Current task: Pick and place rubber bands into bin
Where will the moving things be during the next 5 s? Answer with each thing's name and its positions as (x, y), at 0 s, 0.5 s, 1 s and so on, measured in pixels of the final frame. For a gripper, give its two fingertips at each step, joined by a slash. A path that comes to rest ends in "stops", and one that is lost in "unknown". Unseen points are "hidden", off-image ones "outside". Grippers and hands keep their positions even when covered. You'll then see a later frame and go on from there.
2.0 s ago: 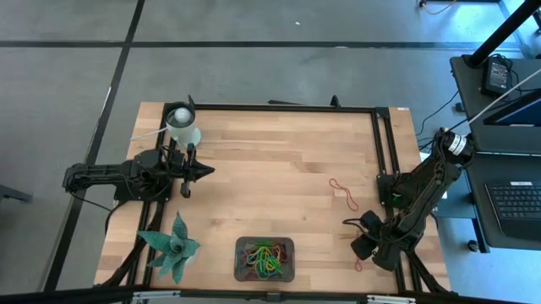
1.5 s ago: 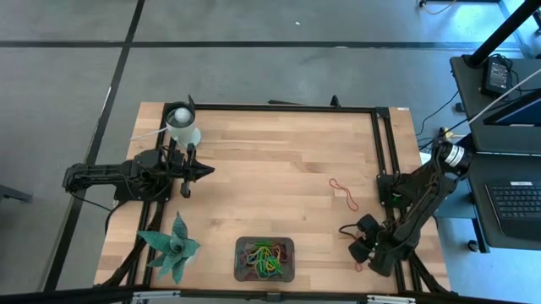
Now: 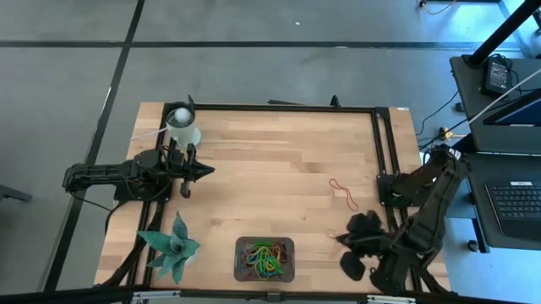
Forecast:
red rubber band: (338, 241) (267, 254) hidden hidden (270, 267) stops
robot's right gripper: (340, 239)/(340, 239) (266, 253)/(266, 253) (254, 270)/(254, 270) (262, 270)/(263, 269) (258, 267)/(262, 261) (265, 263)/(269, 256) (300, 225)/(303, 219) (325, 203)/(329, 198) (351, 192)/(355, 188) (345, 194)/(348, 190) (344, 194)/(350, 188)

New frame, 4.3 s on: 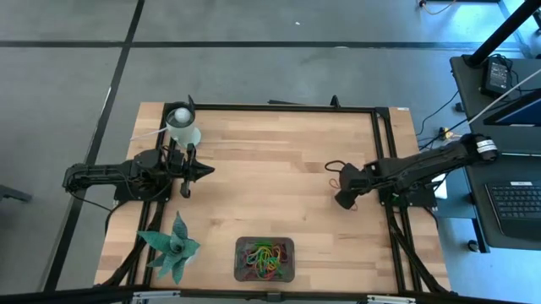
red rubber band: (344, 194) (344, 194) (344, 194) (332, 184) (312, 183) (271, 218) (258, 261) (260, 267) stops
robot's right gripper: (344, 193)/(348, 190) (344, 195)/(350, 190) (346, 190)/(349, 187) (339, 187)/(339, 186) (320, 178)/(320, 177) (276, 208)/(276, 208) (260, 247)/(260, 247) (265, 256)/(265, 256) (264, 257)/(265, 251) (263, 219)/(263, 218) (275, 187)/(275, 187)

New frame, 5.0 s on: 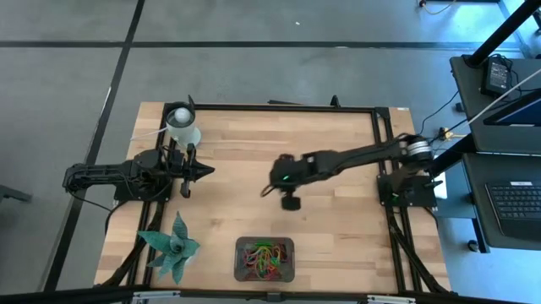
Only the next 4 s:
robot's right gripper: (273, 189)/(273, 189) (306, 173)/(306, 172) (329, 179)/(329, 179) (342, 179)/(342, 178) stops

